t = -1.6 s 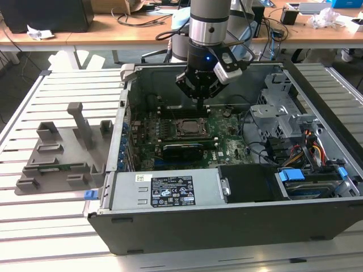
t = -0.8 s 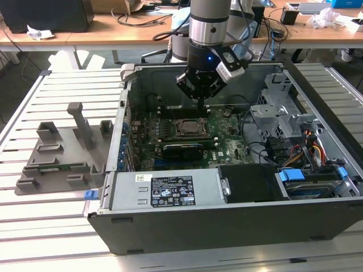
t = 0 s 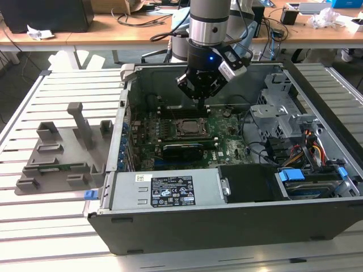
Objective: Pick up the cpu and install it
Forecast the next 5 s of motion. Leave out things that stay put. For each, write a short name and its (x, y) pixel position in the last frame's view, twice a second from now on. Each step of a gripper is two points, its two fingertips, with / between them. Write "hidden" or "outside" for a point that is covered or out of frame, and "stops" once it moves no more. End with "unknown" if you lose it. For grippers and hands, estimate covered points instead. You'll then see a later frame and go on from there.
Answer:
gripper: (202, 110)/(202, 110) (202, 110)/(202, 110) (200, 110)/(200, 110) (201, 107)/(200, 107) (201, 107)/(200, 107) (198, 107)/(198, 107) (195, 107)/(195, 107) (194, 107)/(193, 107) (192, 107)/(192, 107) (187, 106)/(186, 106) (182, 105)/(182, 105)

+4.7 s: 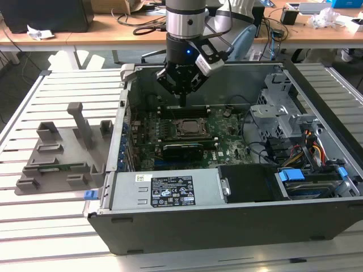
gripper: (185, 106)/(184, 106) (179, 104)/(179, 104) (172, 103)/(171, 103) (167, 102)/(167, 102) (166, 103)/(166, 103) (168, 104)/(168, 104) (170, 104)/(170, 104) (173, 104)/(172, 104) (174, 104)/(173, 104) (176, 104)/(176, 104) (179, 104)/(179, 104)

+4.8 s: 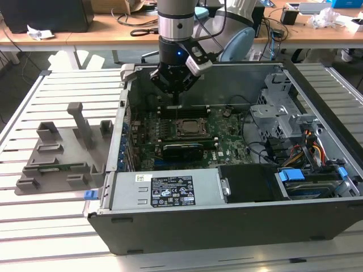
metal CPU socket lever: (177, 112) (183, 113) (187, 114) stops
gripper: (178, 104)/(178, 104) (181, 104)/(181, 104) (181, 104)/(181, 104) (181, 104)/(181, 104) (181, 107)/(181, 107) (181, 107)/(181, 107) (181, 107)/(181, 107) (181, 107)/(181, 107) (181, 109)/(181, 109) (181, 110)/(181, 110) (182, 113)/(181, 113)

